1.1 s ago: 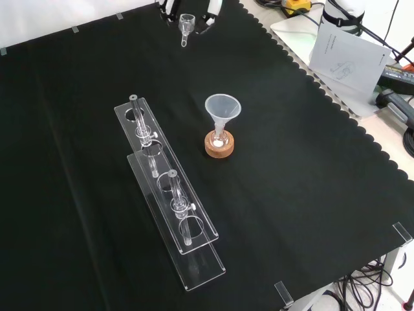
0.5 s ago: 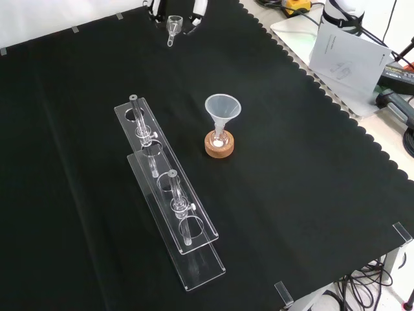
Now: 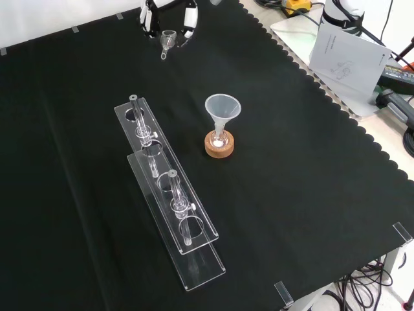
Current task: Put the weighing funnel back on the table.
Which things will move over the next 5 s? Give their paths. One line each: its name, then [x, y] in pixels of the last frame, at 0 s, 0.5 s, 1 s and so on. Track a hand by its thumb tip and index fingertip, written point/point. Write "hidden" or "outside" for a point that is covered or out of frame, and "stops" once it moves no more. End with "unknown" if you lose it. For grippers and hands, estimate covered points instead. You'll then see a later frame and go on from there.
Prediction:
clear glass weighing funnel: [168, 42] [150, 53] [140, 73] [140, 84] [142, 94] [142, 101] [141, 105] [140, 109] [139, 113] stops
robot hand: [178, 45]/[153, 36] [161, 55]/[136, 48] [153, 74]/[128, 68] [152, 86]/[128, 81] [153, 96]/[129, 91] [153, 104]/[129, 98] [152, 108]/[129, 103] [152, 112]/[128, 107] [151, 116]/[127, 111] stops

